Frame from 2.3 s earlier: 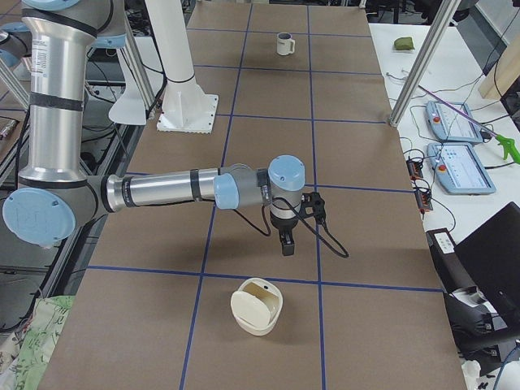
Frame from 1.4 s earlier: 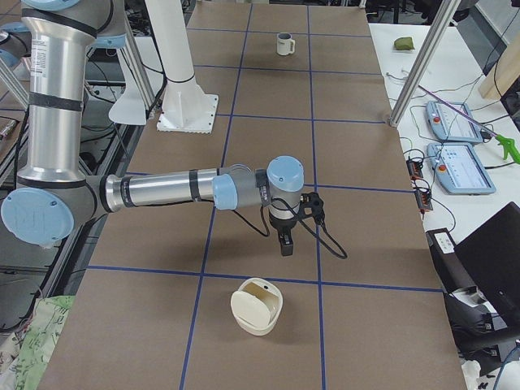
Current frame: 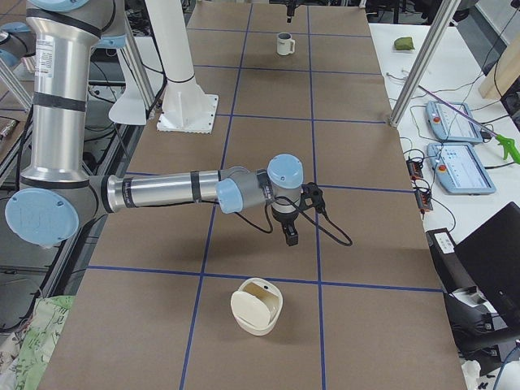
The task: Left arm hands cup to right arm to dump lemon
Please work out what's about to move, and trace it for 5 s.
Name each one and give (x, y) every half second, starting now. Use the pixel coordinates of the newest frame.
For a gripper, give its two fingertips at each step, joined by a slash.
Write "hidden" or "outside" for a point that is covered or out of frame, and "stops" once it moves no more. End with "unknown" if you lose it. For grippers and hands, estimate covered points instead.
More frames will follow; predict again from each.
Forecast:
white mug: (285, 44) (285, 44) (285, 44) (283, 44) (289, 45) (297, 48) (302, 56) (310, 70) (317, 81) (322, 84) (322, 87)
robot's left gripper: (290, 23)/(287, 29) (284, 33)/(280, 39) (282, 38)/(278, 44) (281, 43)/(281, 44) (287, 45)/(287, 45) (295, 45)/(295, 45) (295, 54)/(296, 55) (301, 66)/(302, 67) (308, 79)/(309, 79) (312, 81)/(313, 82) (313, 82)/(314, 82)
robot's right gripper: (281, 217)/(290, 241) (281, 215)/(290, 239) (280, 214)/(289, 239) (280, 214)/(289, 238) (280, 212)/(290, 236) (286, 200)/(296, 223) (304, 180)/(316, 201) (315, 157)/(326, 175) (313, 136)/(323, 150) (304, 115)/(313, 129) (299, 104)/(307, 117)

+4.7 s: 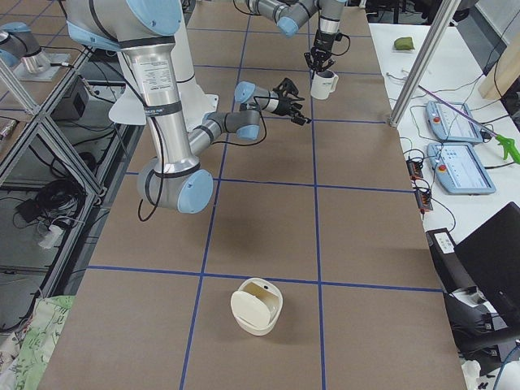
white mug: (323, 85) (321, 87) (318, 90) (315, 91) (313, 91) (311, 92) (309, 92) stops
robot's left gripper: (313, 82)/(314, 83) (313, 82)/(313, 82) (307, 86)/(308, 86) (304, 88)/(305, 88) (302, 88)/(303, 88) (299, 89)/(300, 90) (296, 90)/(297, 90) (295, 90)/(296, 90) (295, 90)/(296, 91) (292, 83)/(302, 88) (301, 66)/(321, 72)
robot's right gripper: (301, 109)/(309, 122) (298, 102)/(305, 115) (298, 97)/(305, 109) (298, 94)/(305, 106) (299, 94)/(306, 106) (299, 94)/(306, 106) (299, 95)/(306, 107) stops

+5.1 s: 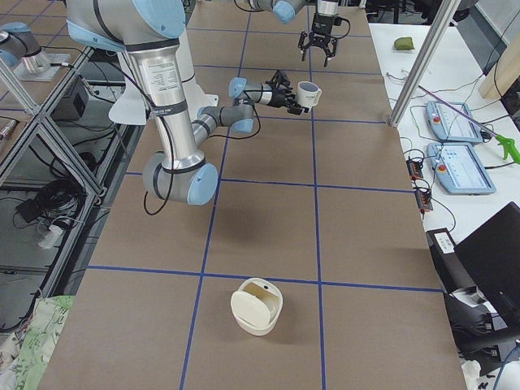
white mug: (308, 95) (307, 126) (305, 157) (302, 188) (288, 221) (275, 253) (267, 264) (263, 269) stops
robot's left gripper: (306, 63)/(325, 68) (312, 60)/(331, 65) (312, 62)/(331, 67) (312, 65)/(330, 70) (312, 66)/(330, 72) (311, 67)/(329, 72) (311, 66)/(329, 72) (311, 65)/(330, 70) (313, 63)/(332, 67) (315, 55)/(334, 59) (317, 52)/(336, 56)
robot's right gripper: (302, 101)/(308, 112) (306, 128)/(312, 141) (304, 169)/(308, 185) (298, 198)/(300, 218) (290, 220)/(290, 244) (278, 239)/(275, 265) (273, 245)/(268, 267) (269, 251)/(263, 266) (267, 254)/(261, 261) (264, 256)/(259, 257) (263, 258)/(257, 254)

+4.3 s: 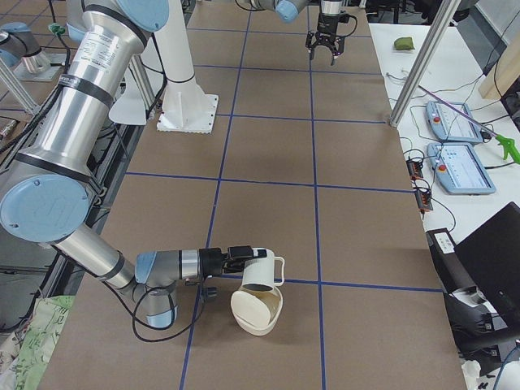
white mug: (261, 270) (260, 269) (259, 269) (259, 269) (259, 269) (269, 259) (292, 235) (314, 211) (321, 174) (324, 136) (316, 112)
robot's left gripper: (314, 59)/(334, 63) (316, 53)/(335, 57) (317, 52)/(337, 56) (319, 52)/(338, 55) (319, 50)/(338, 53) (317, 53)/(336, 57) (313, 58)/(331, 63) (311, 62)/(328, 68) (316, 61)/(329, 70) (318, 62)/(328, 71) (316, 65)/(326, 74)
robot's right gripper: (265, 256)/(259, 259) (263, 257)/(257, 255) (265, 259)/(260, 253) (267, 262)/(262, 252) (266, 266)/(261, 254) (273, 253)/(267, 246) (297, 227)/(289, 231) (319, 195)/(312, 211) (327, 167)/(324, 187) (322, 133)/(321, 150) (311, 110)/(311, 124)

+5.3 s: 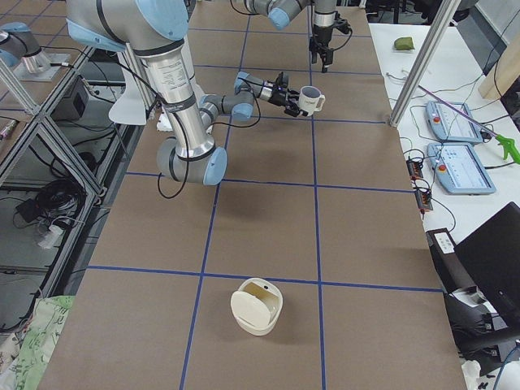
white mug: (310, 100) (310, 97) (309, 94) (308, 92) (308, 91) (307, 90) (307, 89) (307, 88) (309, 87) (311, 85) (313, 81)
robot's left gripper: (314, 67)/(323, 76) (303, 70)/(312, 79) (294, 74)/(302, 83) (296, 75)/(304, 83) (298, 76)/(304, 83) (299, 77)/(304, 83) (300, 79)/(303, 83) (300, 79)/(303, 82) (301, 80)/(302, 81) (302, 80)/(302, 80) (310, 71)/(311, 71)
robot's right gripper: (307, 103)/(307, 115) (308, 98)/(307, 108) (308, 97)/(307, 107) (306, 95)/(306, 106) (306, 94)/(305, 104) (306, 93)/(305, 104) (305, 93)/(305, 103) (305, 92)/(305, 103) (305, 92)/(305, 103) (303, 95)/(302, 107) (300, 102)/(300, 113)

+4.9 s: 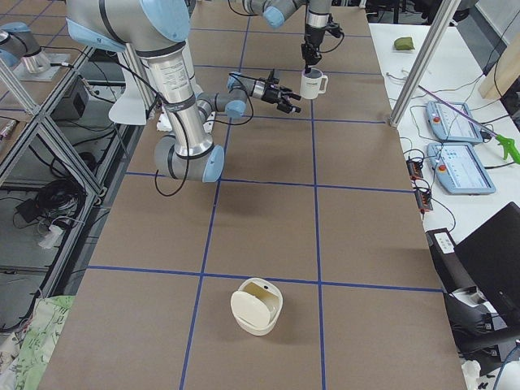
white mug: (312, 84) (314, 74) (316, 64) (309, 56) (301, 48) (294, 41) (291, 39) (289, 38) stops
robot's left gripper: (307, 75)/(307, 75) (316, 62)/(317, 63) (312, 55)/(312, 55) (305, 50)/(305, 50) (299, 41)/(299, 41) (292, 36)/(292, 36) (290, 33)/(290, 34) (286, 33)/(286, 34) stops
robot's right gripper: (300, 100)/(300, 111) (305, 106)/(306, 117) (317, 112)/(319, 126) (330, 131)/(333, 147) (326, 165)/(330, 185) (311, 198)/(315, 221) (291, 224)/(293, 250) stops

